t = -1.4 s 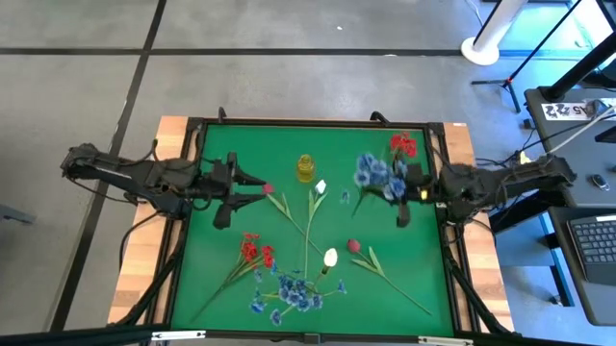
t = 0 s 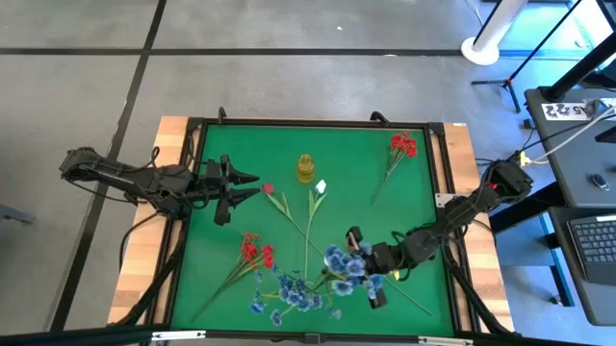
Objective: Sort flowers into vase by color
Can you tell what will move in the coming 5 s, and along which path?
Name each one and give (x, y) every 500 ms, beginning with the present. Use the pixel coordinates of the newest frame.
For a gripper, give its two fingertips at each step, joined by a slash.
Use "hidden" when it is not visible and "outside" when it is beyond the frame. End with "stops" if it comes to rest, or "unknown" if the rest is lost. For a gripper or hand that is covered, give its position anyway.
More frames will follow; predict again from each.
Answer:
blue flower bunch: (347, 272) (340, 276) (333, 280) (327, 284) (325, 286) (324, 288) stops
robot's right gripper: (330, 275)/(330, 274) (322, 280)/(321, 276) (325, 289)/(318, 270) (334, 289)/(323, 265) (330, 288)/(322, 262) (342, 284)/(333, 257) (350, 256)/(351, 231) (375, 263)/(384, 246) (379, 278)/(388, 261) (377, 274)/(384, 259) (372, 277)/(377, 265)

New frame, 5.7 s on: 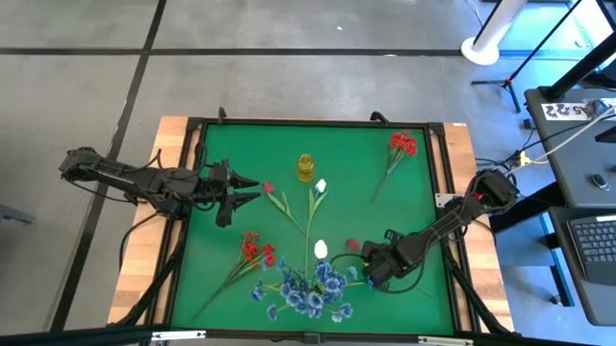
dark red tulip: (382, 266) (371, 225) (338, 172) (317, 145) (321, 124) (320, 117) (315, 115) (314, 121) (314, 121) (318, 127) (324, 137)
robot's left gripper: (259, 185)/(259, 195) (259, 185)/(259, 195) (259, 185)/(260, 195) (265, 185)/(265, 195) (269, 173)/(270, 182) (275, 169)/(277, 178) stops
robot's right gripper: (378, 264)/(381, 259) (367, 220)/(368, 220) (339, 167)/(339, 167) (309, 146)/(309, 146) (319, 123)/(319, 123) (307, 124)/(307, 124) (312, 121)/(312, 121) (310, 128)/(310, 128) (312, 127)/(312, 127) (310, 128)/(310, 128) (307, 142)/(308, 137)

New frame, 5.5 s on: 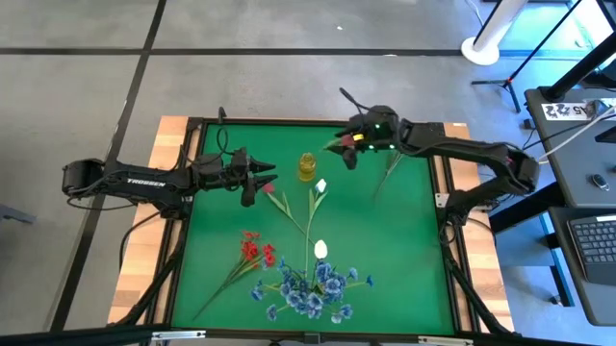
compact red flower bunch: (397, 159) (397, 159) (397, 159) (397, 159) (397, 159) (397, 159) (396, 158) (394, 155) (392, 151) (375, 133) (351, 109)
robot's right gripper: (329, 149)/(335, 137) (338, 143)/(345, 131) (320, 151)/(323, 140) (332, 150)/(336, 138) (353, 150)/(362, 139) (382, 155)/(396, 151) (384, 162)/(398, 162) (386, 164)/(400, 164) (388, 164)/(393, 164) (372, 143)/(373, 143) (351, 119)/(351, 118)

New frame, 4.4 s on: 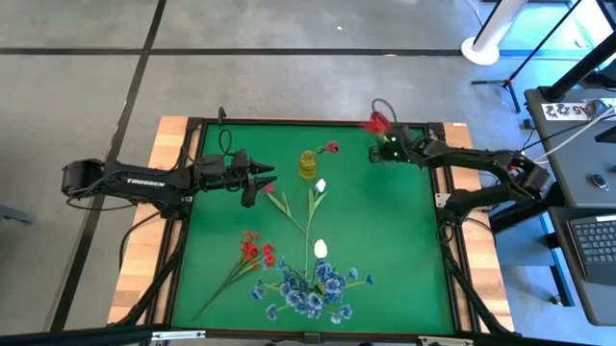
dark red tulip: (321, 153) (321, 153) (321, 153) (315, 156) (309, 155) (306, 140) (300, 136) (296, 135) stops
compact red flower bunch: (380, 138) (353, 111) (341, 104) (319, 109) (305, 113) (303, 118) (305, 122) (309, 131) (310, 138) stops
robot's left gripper: (274, 170)/(276, 178) (277, 165)/(277, 174) (276, 157)/(276, 166) (276, 160)/(276, 169) (276, 162)/(276, 170) (276, 162)/(276, 171) (276, 163)/(276, 171) (276, 163)/(276, 171) (276, 163)/(276, 171) (271, 180)/(272, 187) (253, 205)/(255, 212)
robot's right gripper: (380, 151)/(381, 151) (352, 123)/(352, 123) (336, 112)/(336, 112) (311, 113)/(311, 113) (304, 121)/(304, 121) (302, 124)/(303, 124) (304, 127)/(304, 125) (306, 136)/(307, 127) (318, 147)/(321, 134) (330, 167)/(334, 154) (329, 191)/(334, 176)

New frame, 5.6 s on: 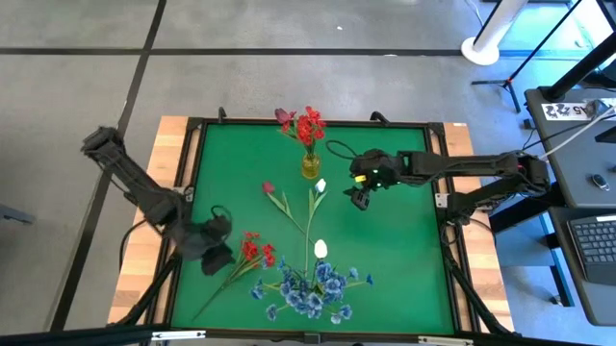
spreading red flower bunch: (243, 265) (243, 265) (243, 265) (250, 247) (256, 194) (264, 152) (282, 128) (293, 129) (297, 133) (301, 137) (305, 140)
robot's left gripper: (232, 253)/(234, 262) (226, 273)/(230, 283) (224, 272)/(231, 281) (234, 267)/(235, 267) (258, 215)/(258, 215) (269, 163)/(269, 164) (295, 137)/(295, 137) (307, 138)/(307, 138) (307, 140)/(307, 140) (308, 143)/(308, 144) (312, 149)/(312, 149)

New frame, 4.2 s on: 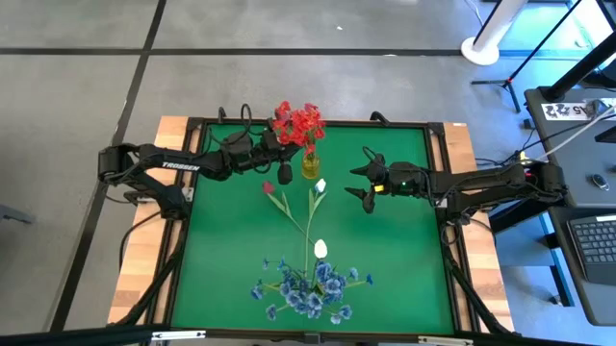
spreading red flower bunch: (298, 135) (303, 138) (304, 139) (302, 139) (306, 147) (308, 152) (308, 153) (308, 153) (308, 153) (311, 151) (313, 143)
robot's left gripper: (307, 142)/(308, 142) (311, 149)/(311, 149) (310, 151)/(310, 151) (304, 146)/(307, 152) (295, 148)/(301, 158) (278, 155)/(284, 166) (276, 175)/(280, 186) (281, 175)/(285, 186) (299, 159)/(303, 169) (307, 151)/(312, 161) (312, 144)/(315, 149)

